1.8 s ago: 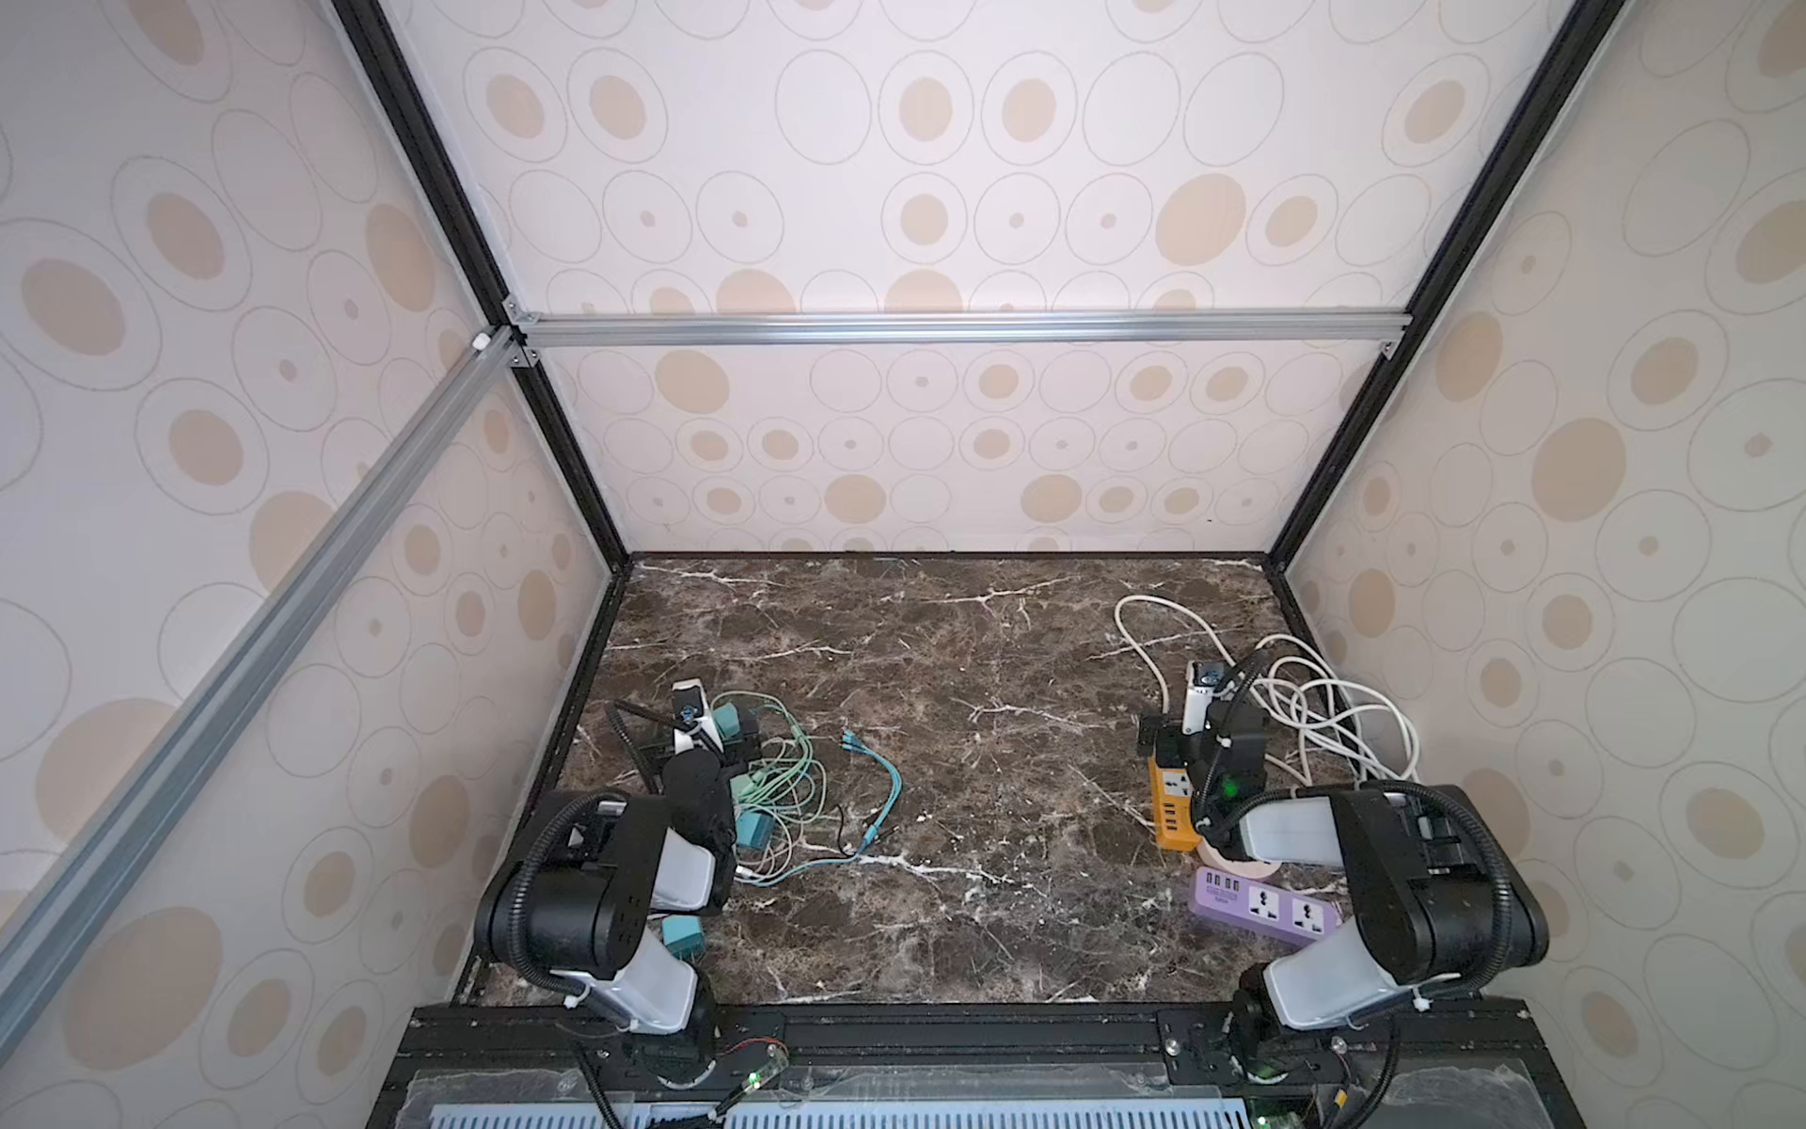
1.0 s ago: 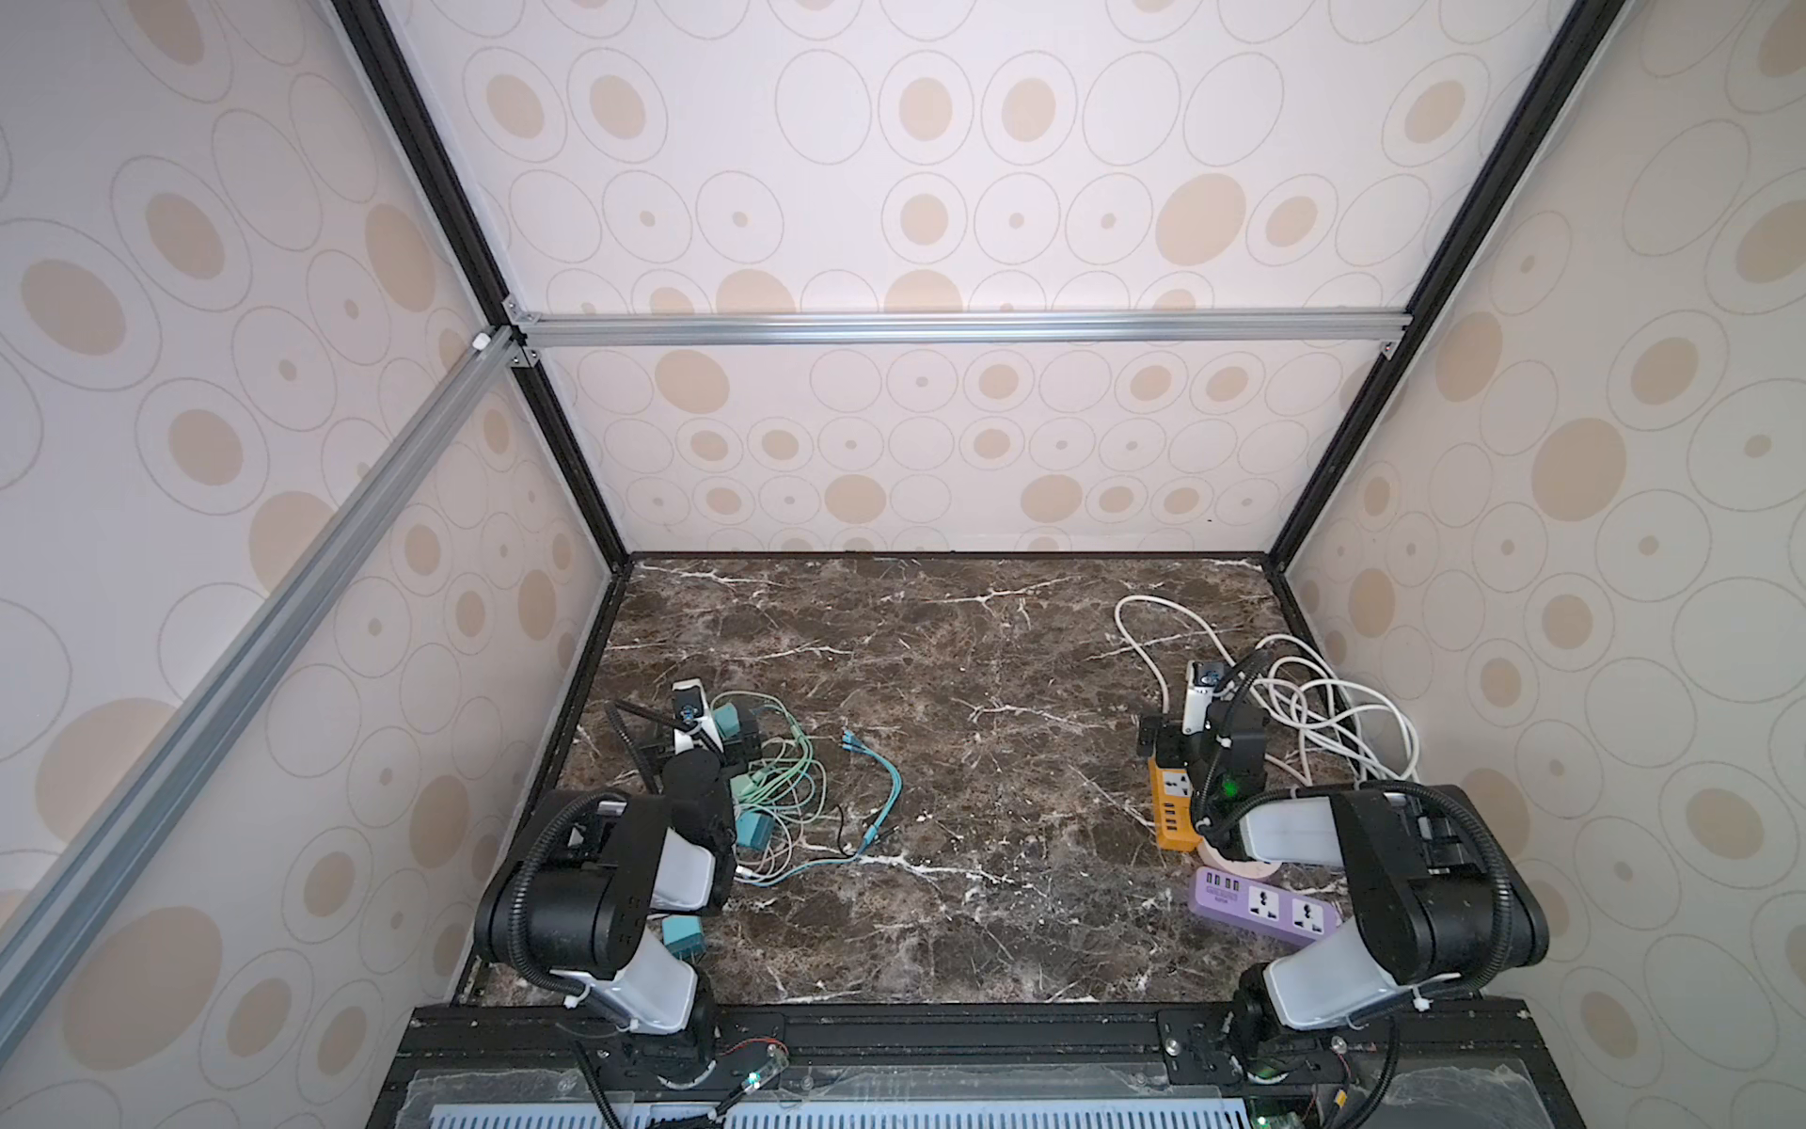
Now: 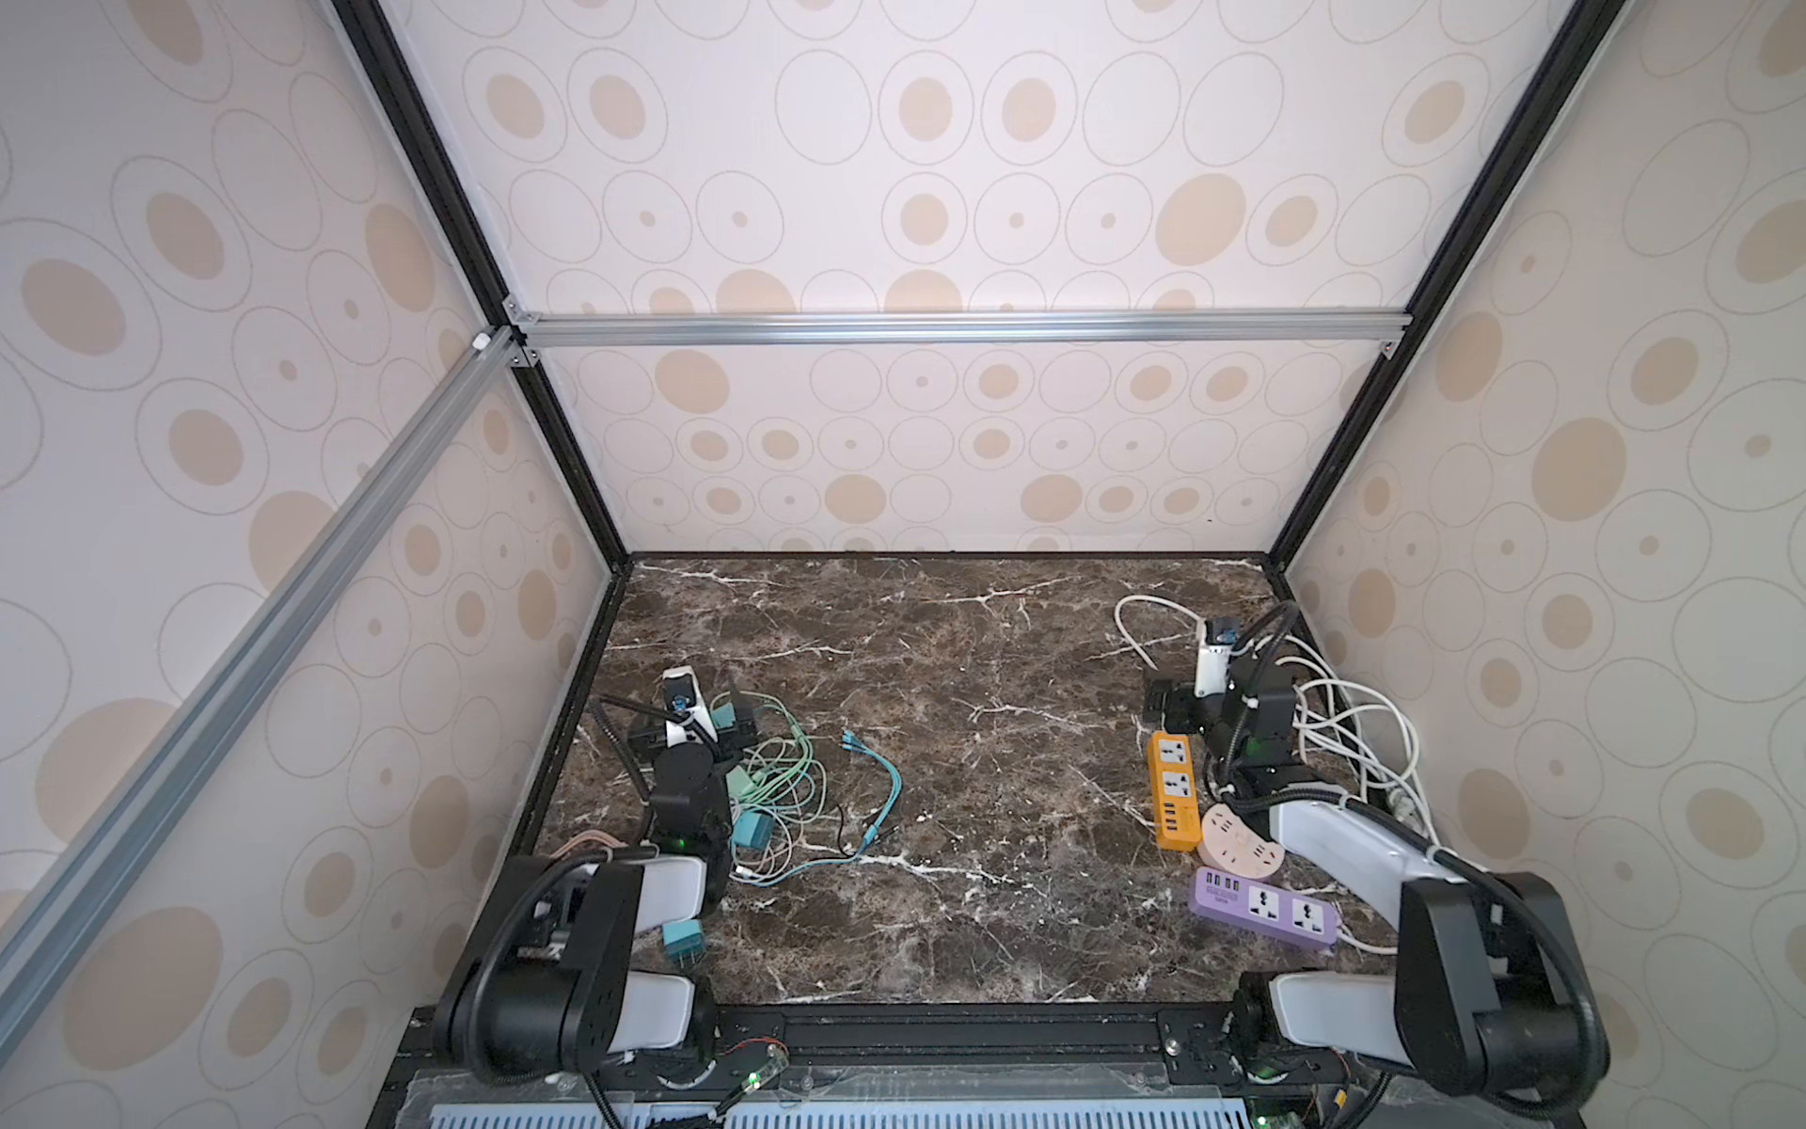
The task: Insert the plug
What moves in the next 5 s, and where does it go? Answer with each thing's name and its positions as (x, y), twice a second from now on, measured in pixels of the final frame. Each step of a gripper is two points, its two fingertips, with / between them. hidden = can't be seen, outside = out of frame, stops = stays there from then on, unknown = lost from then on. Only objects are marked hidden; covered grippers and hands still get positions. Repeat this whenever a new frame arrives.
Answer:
orange power strip: (1174, 790) (1174, 790) (1174, 790) (1148, 788) (1086, 777) (1043, 761) (1020, 741) (1014, 739) (1013, 739) (1011, 731) (988, 711)
robot's left gripper: (652, 695)/(728, 680) (615, 697)/(679, 654) (629, 732)/(689, 683) (668, 722)/(728, 685) (696, 725)/(756, 694) (708, 732)/(767, 703) (729, 729)/(790, 701) (711, 727)/(772, 695) (694, 731)/(757, 697) (697, 740)/(760, 706) (712, 747)/(775, 715)
robot's right gripper: (1149, 667)/(1220, 666) (1145, 725)/(1209, 745) (1143, 779)/(1205, 796) (1119, 777)/(1173, 800) (1035, 766)/(1084, 795) (976, 756)/(1025, 782) (970, 777)/(1011, 745) (1011, 773)/(1008, 712) (1018, 766)/(1004, 712) (1014, 747)/(1016, 716) (974, 731)/(986, 705)

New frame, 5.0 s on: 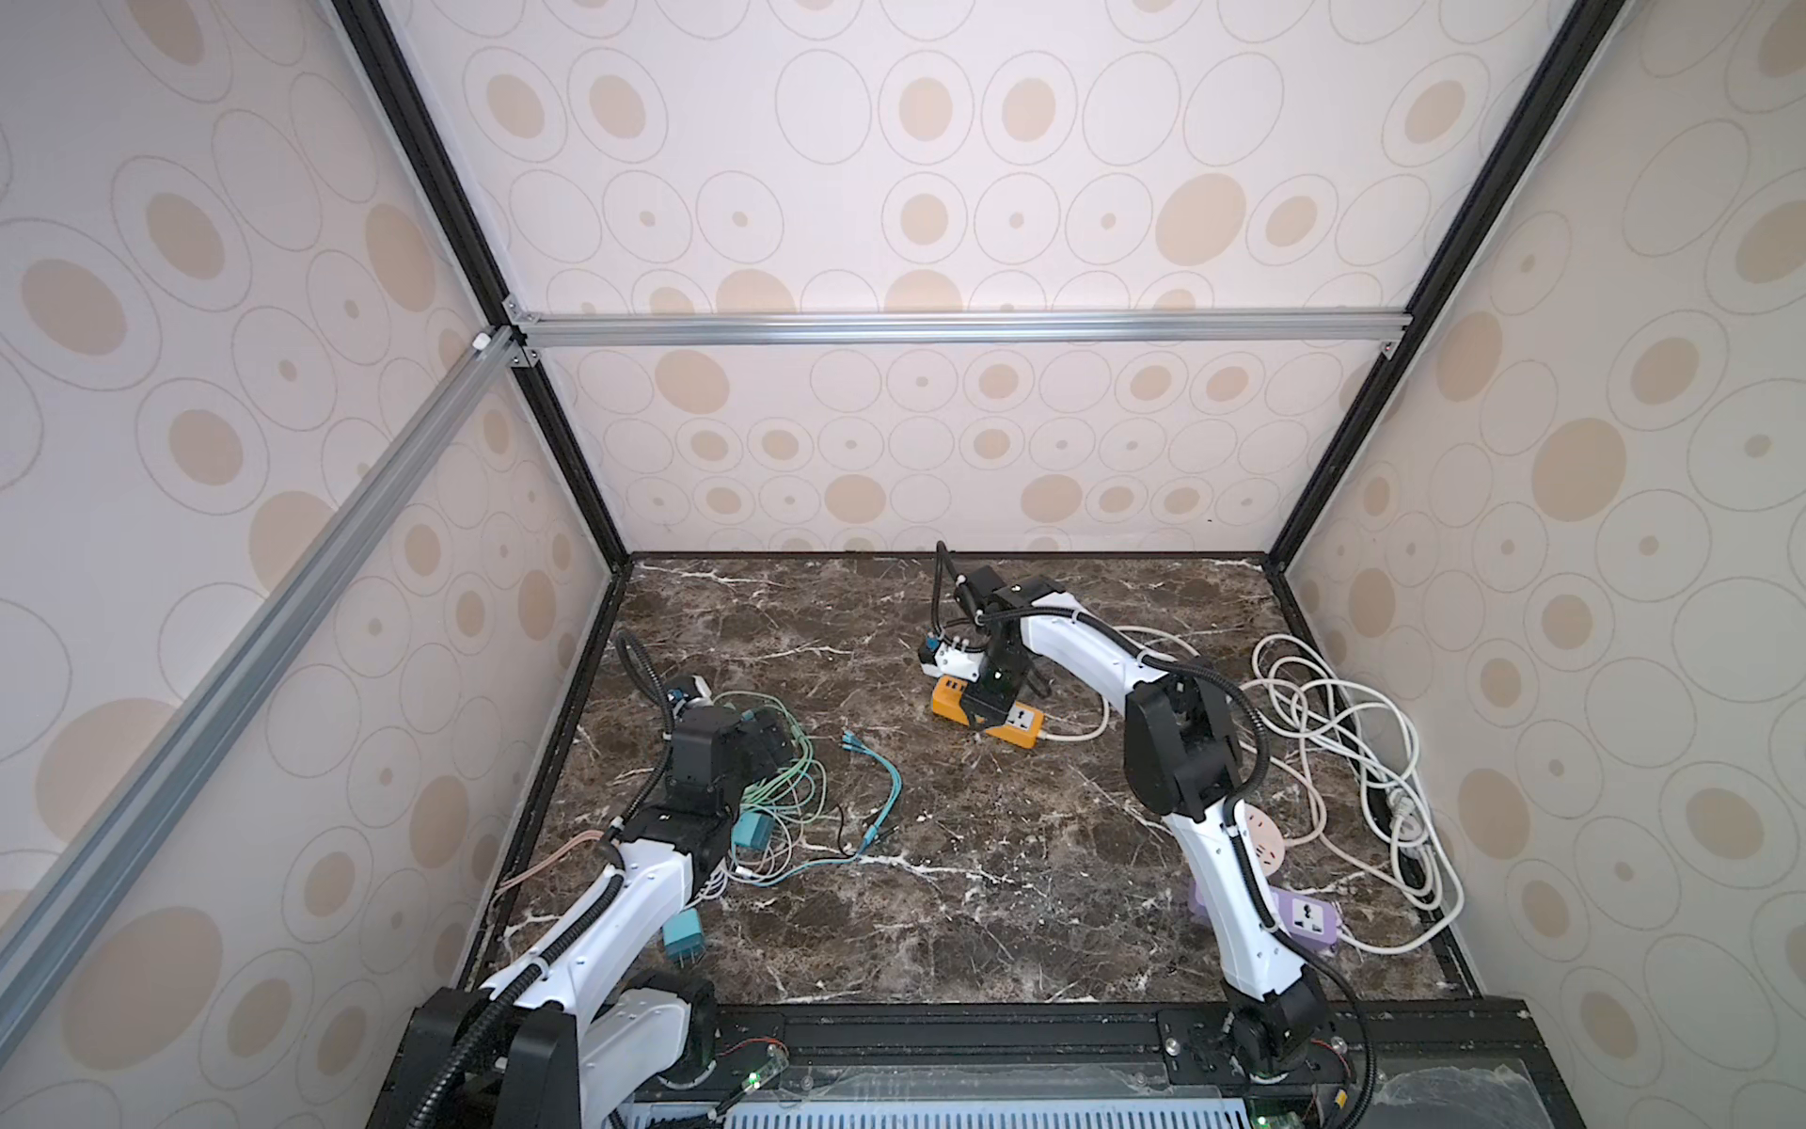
orange power strip: (988, 711) (976, 748) stops
robot's left gripper: (712, 747)/(775, 715) (708, 747)/(770, 713) (716, 743)/(780, 711) (728, 741)/(792, 712) (760, 759)/(828, 741) (747, 810)/(813, 788) (704, 779)/(767, 748) (671, 737)/(731, 708) (722, 701)/(744, 693) (817, 703)/(818, 703) (885, 751)/(888, 752)
robot's right gripper: (974, 730)/(986, 705) (971, 769)/(972, 737) (977, 778)/(974, 739) (978, 777)/(981, 714) (978, 724)/(1031, 681) (1000, 687)/(1067, 671) (1003, 676)/(1071, 663) (1013, 680)/(1083, 668) stops

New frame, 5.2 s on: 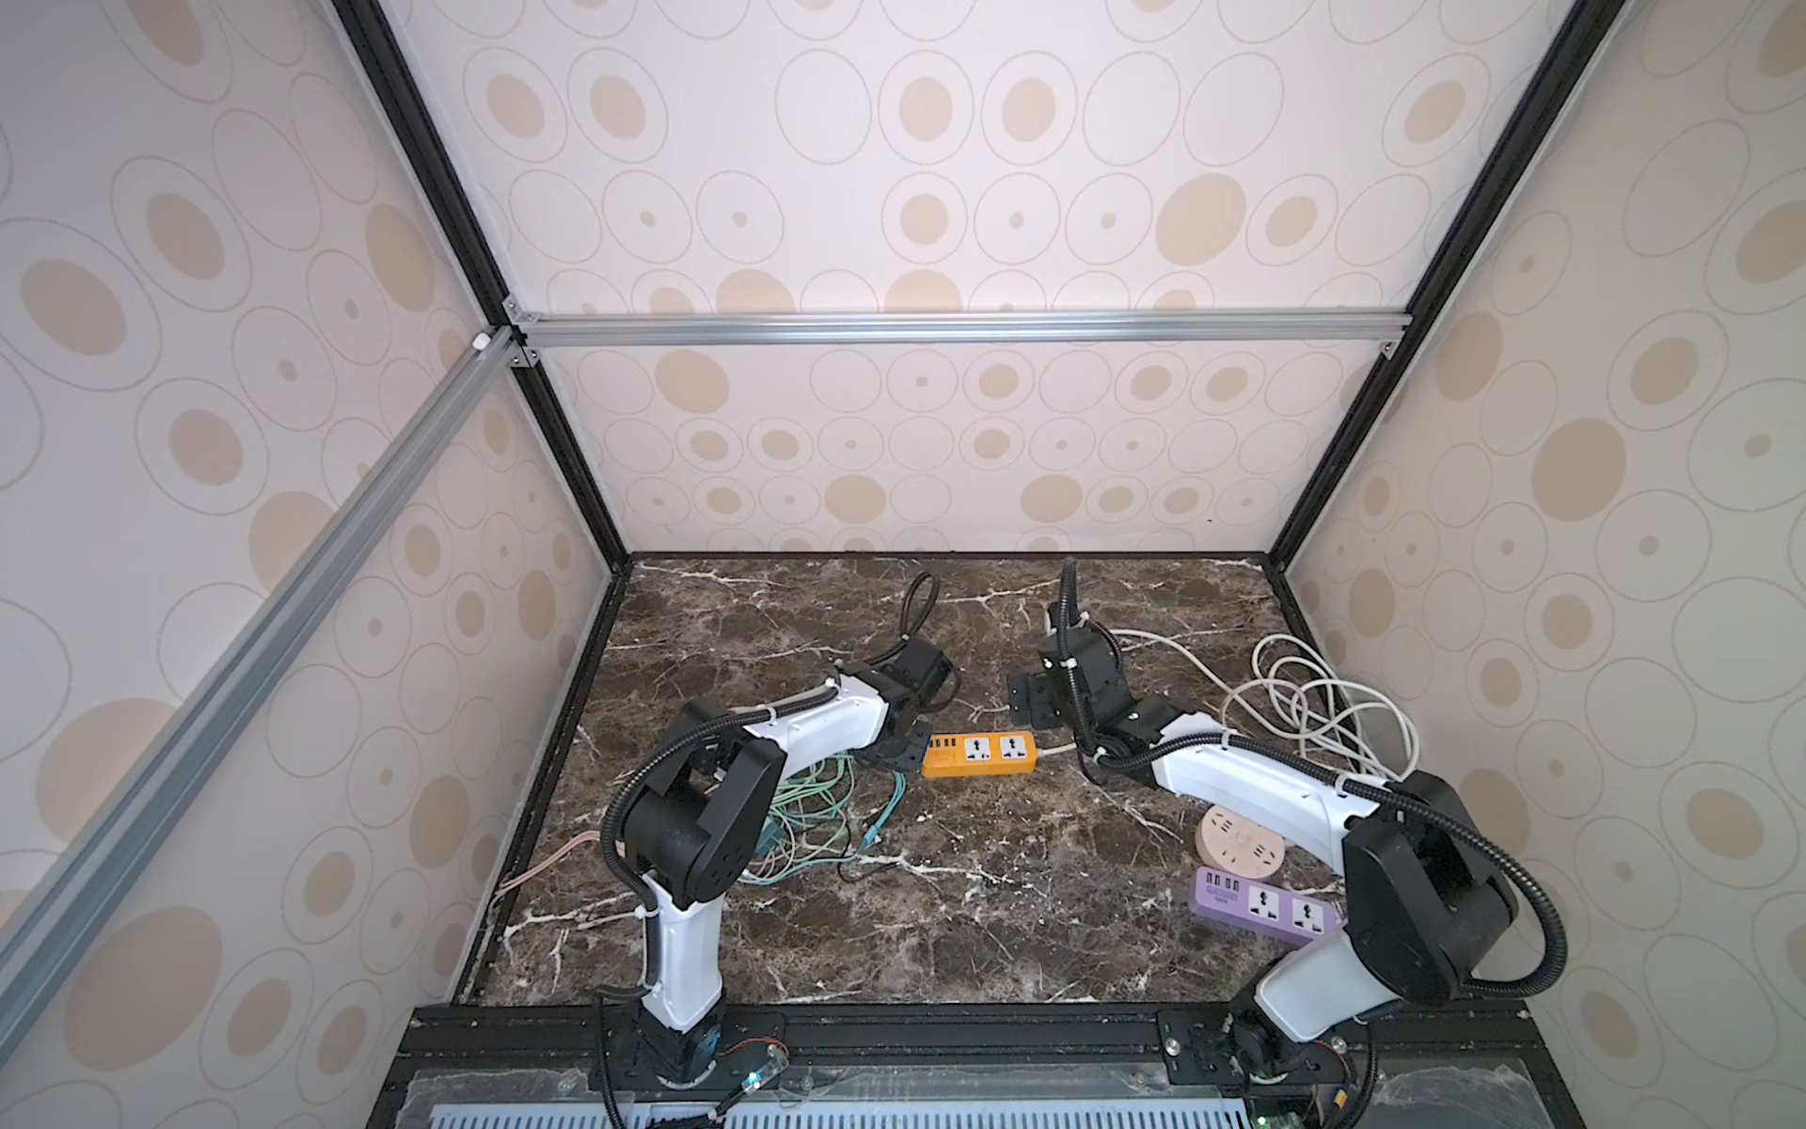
teal plug with cable: hidden hidden (776, 723) (776, 723) (776, 723) hidden hidden (739, 694) hidden hidden (745, 699)
robot's left gripper: (878, 744)/(905, 754) (839, 698)/(901, 729) (731, 675)/(798, 685) (746, 714)/(804, 723) (763, 710)/(803, 714) (718, 701)/(758, 691) (665, 706)/(731, 688) (646, 740)/(711, 718) (693, 733)/(757, 719) (712, 691)/(775, 688) (735, 674)/(789, 684)

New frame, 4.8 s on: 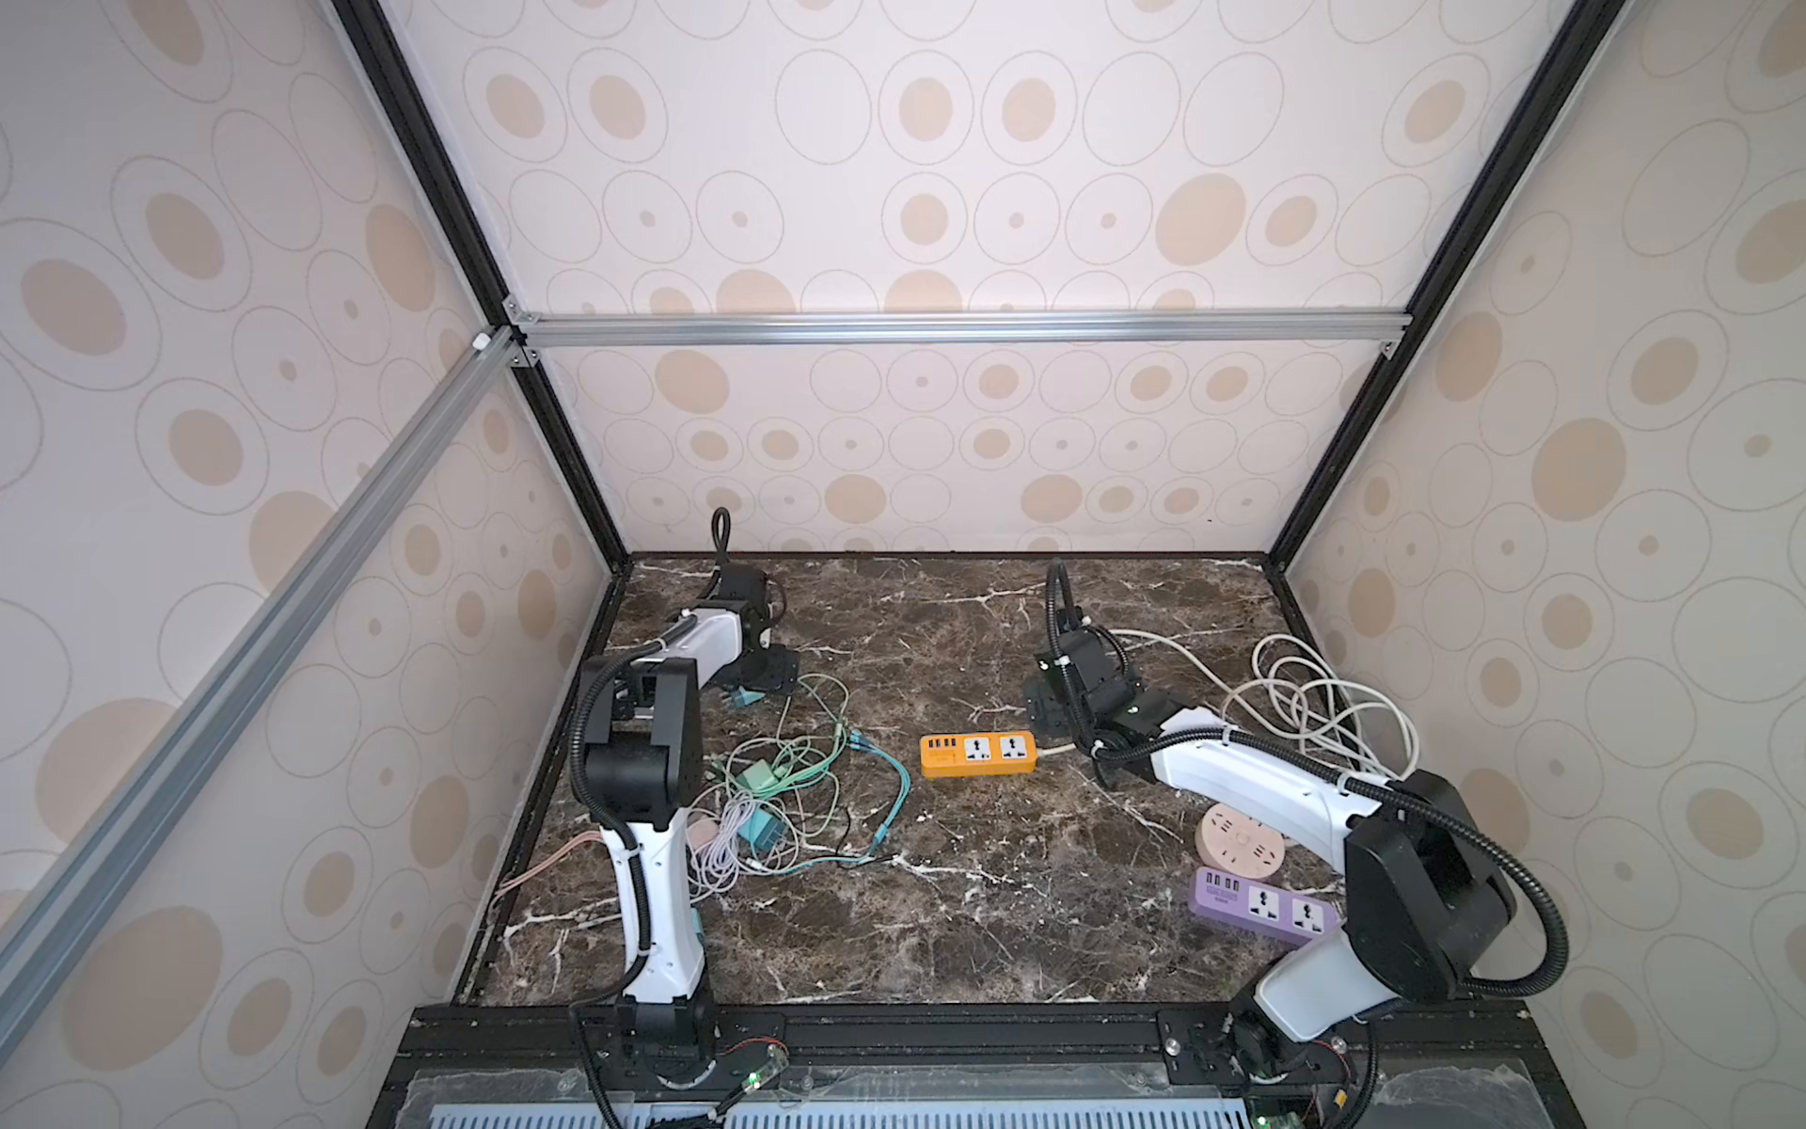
teal plug with cable: (745, 694) (745, 707) (745, 717) hidden hidden (726, 437) (731, 429) (732, 431) (741, 456) (789, 482) (982, 531)
robot's left gripper: (731, 678)/(789, 684) (745, 684)/(782, 691) (741, 710)/(782, 718) (743, 734)/(767, 738) (703, 612)/(732, 614) (706, 455)/(739, 452) (721, 452)/(754, 450) (720, 455)/(753, 453) (716, 478)/(749, 475) (768, 500)/(800, 502) (962, 545)/(990, 553)
robot's right gripper: (1043, 691)/(1114, 677) (1043, 692)/(1114, 678) (1040, 692)/(1111, 677) (1038, 695)/(1108, 680) (998, 691)/(1062, 672) (898, 688)/(943, 659) (789, 783)/(822, 735) (769, 776)/(796, 744) (799, 750)/(801, 748) (951, 563)/(954, 561) (1127, 498)/(1129, 497)

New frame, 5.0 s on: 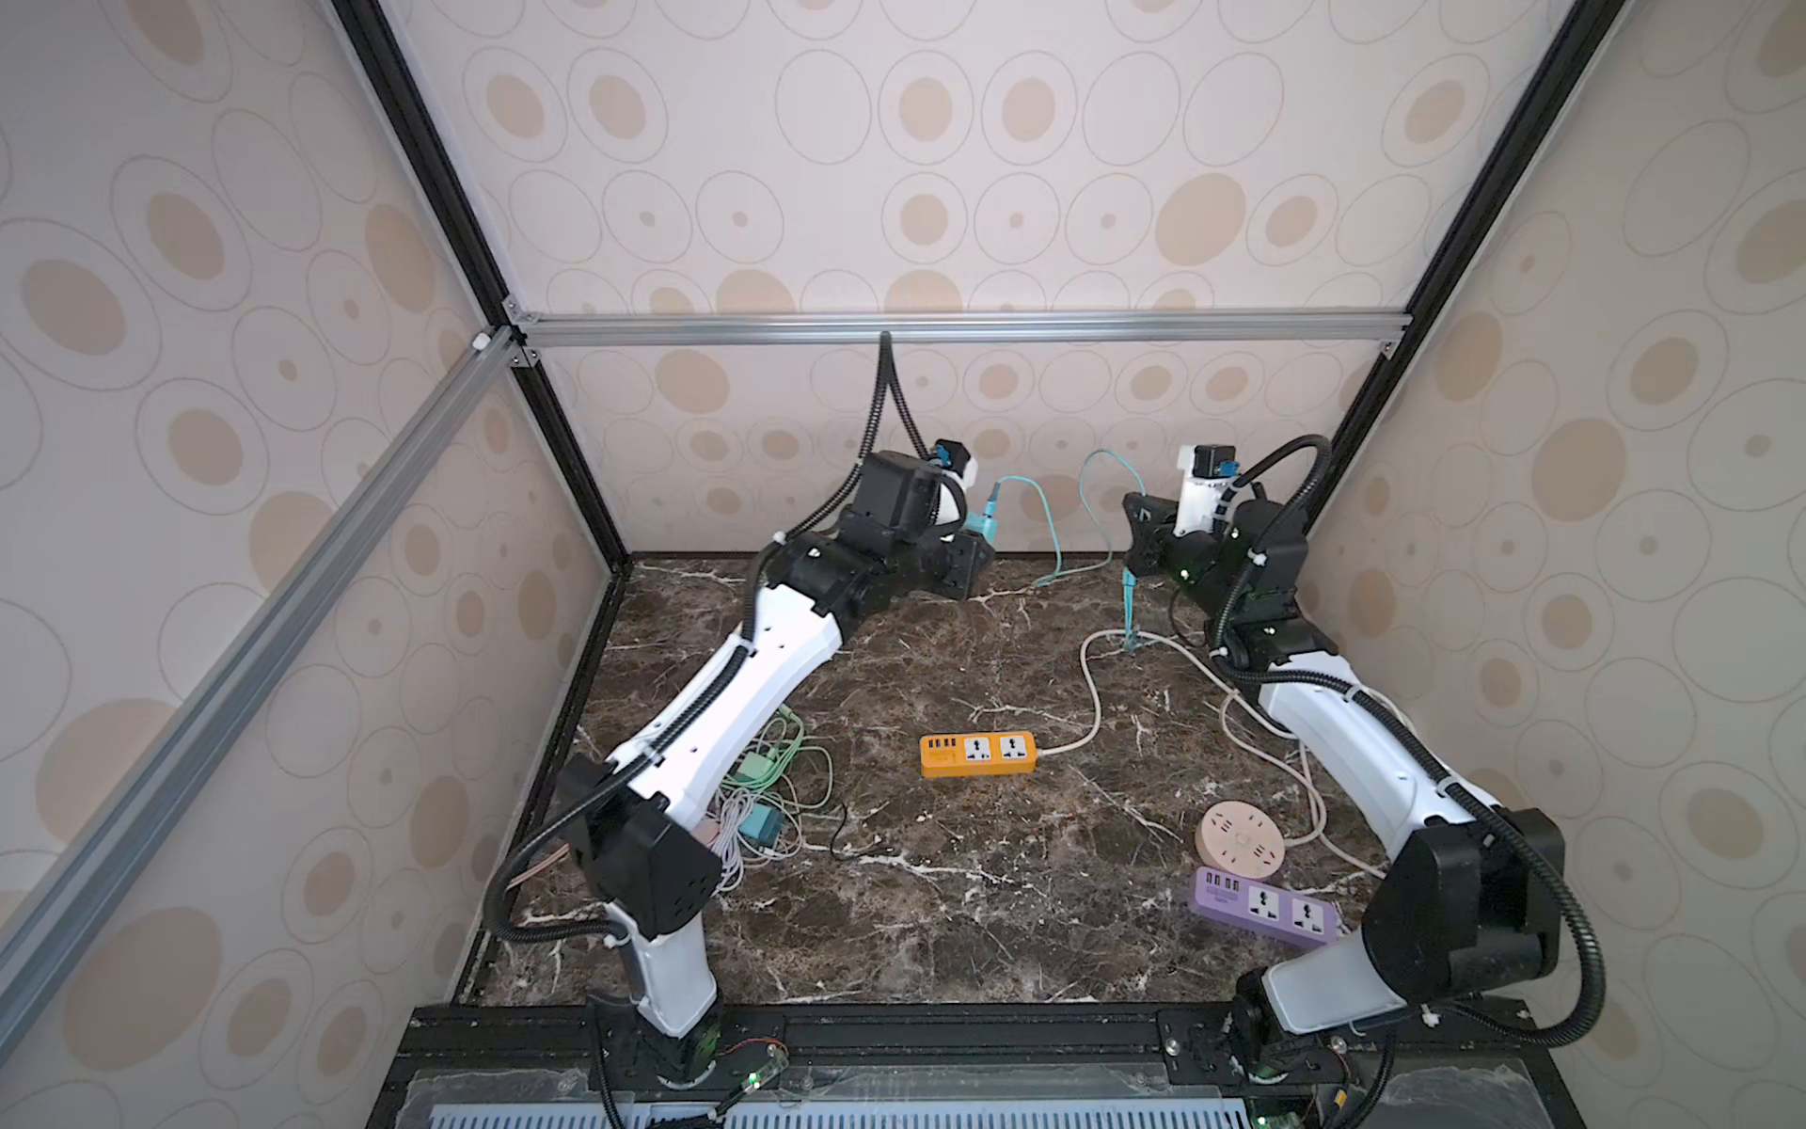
teal plug with cable: (982, 531) (1020, 564) (1033, 607) (1044, 636) (1061, 639) (1066, 669) (1067, 677) (1066, 678) (1062, 680) (1042, 716) (1023, 739)
robot's left gripper: (961, 545)/(989, 553) (1015, 563)/(1042, 568) (1022, 605)/(1045, 614) (1038, 628)/(1060, 642) (1045, 636)/(1063, 655) (1040, 662)/(1052, 688) (1055, 665)/(1062, 693) (1056, 668)/(1063, 696) (1020, 659)/(1045, 713) (889, 642)/(959, 680) (798, 657)/(879, 665)
robot's right gripper: (1126, 498)/(1129, 498) (1147, 479)/(1150, 479) (1122, 597)/(1184, 598) (1092, 639)/(1134, 653) (1049, 679)/(1081, 699) (1042, 687)/(1071, 701) (1049, 674)/(1069, 679) (1052, 668)/(1062, 669) (1053, 667)/(1063, 664) (1021, 714)/(1027, 703) (1009, 752)/(1009, 737)

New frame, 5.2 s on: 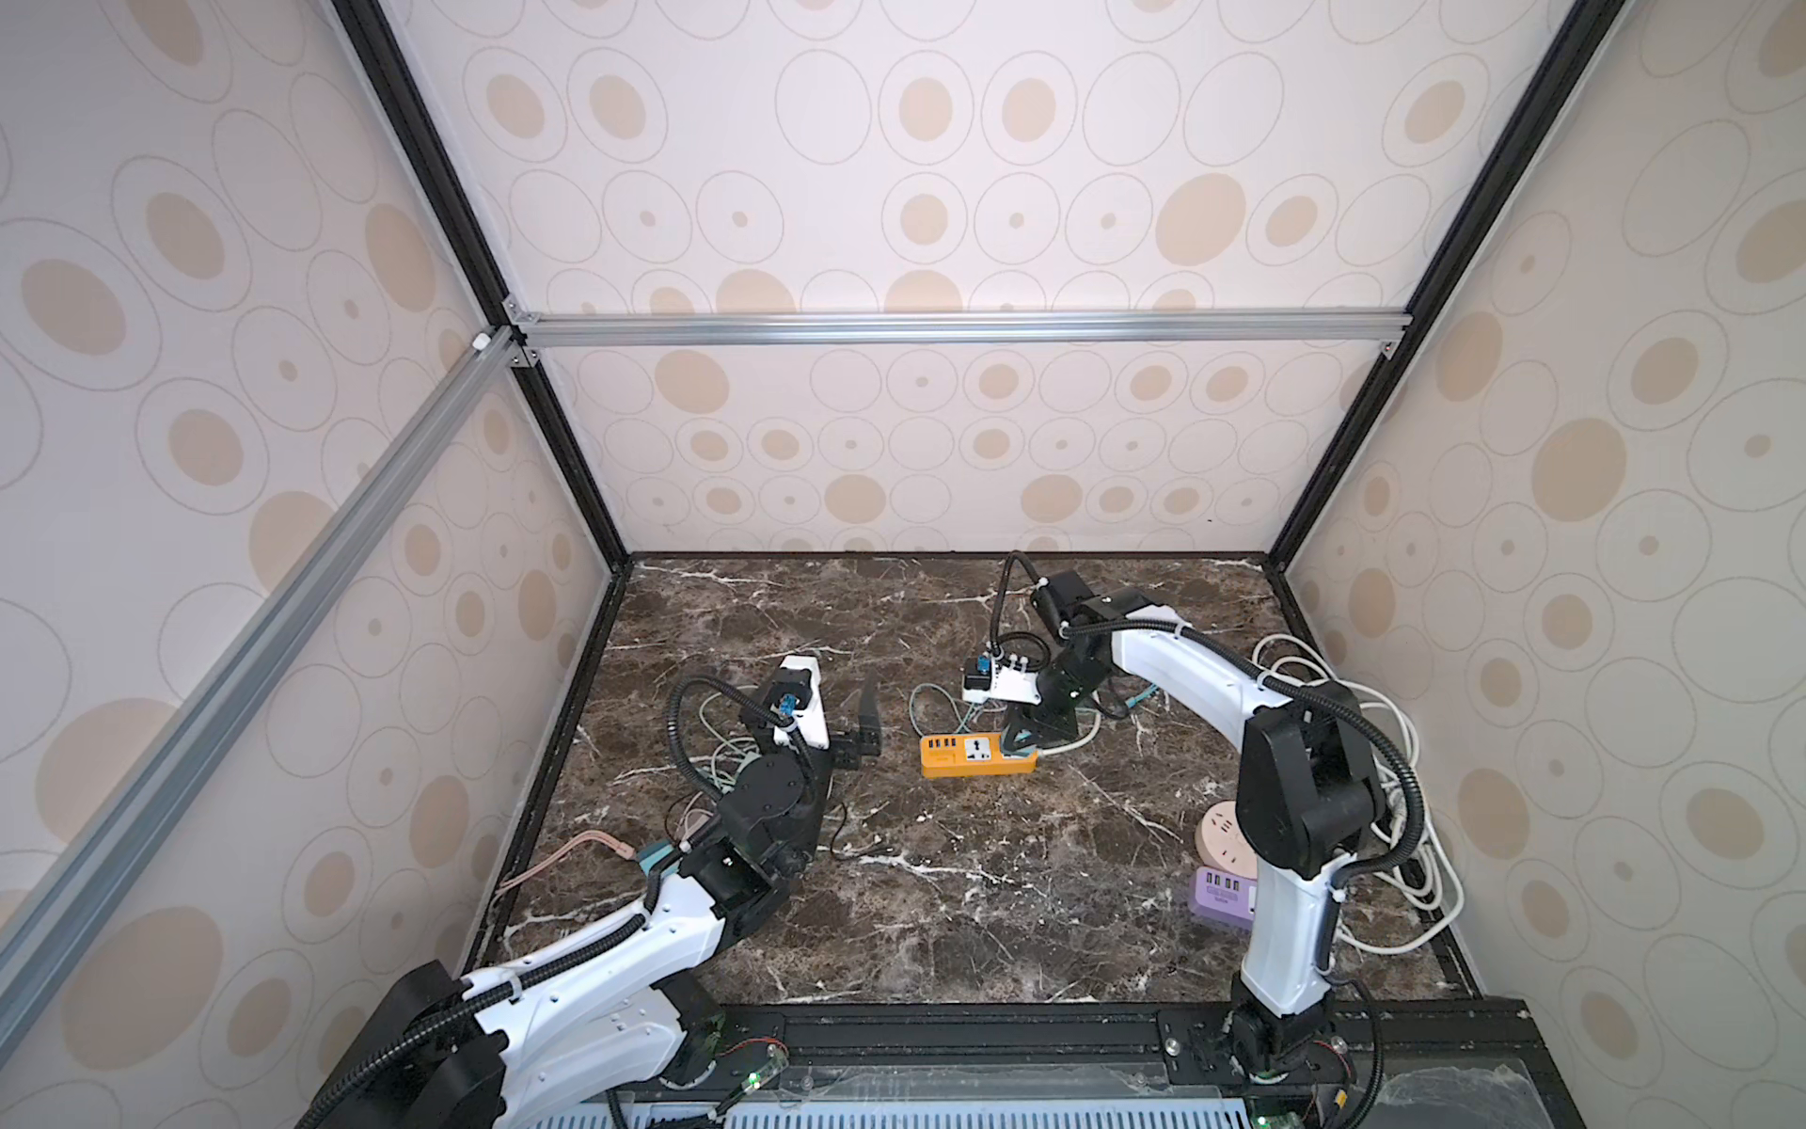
robot's right gripper: (1008, 746)/(1007, 731) (1016, 748)/(1014, 733) (1012, 750)/(1009, 734) (1007, 749)/(1003, 733) (1013, 751)/(1009, 735) (1007, 757)/(1003, 741) (1004, 762)/(1001, 746) (995, 775)/(994, 751) (1006, 739)/(1038, 688) (1067, 700)/(1108, 719) (1051, 698)/(1083, 719)

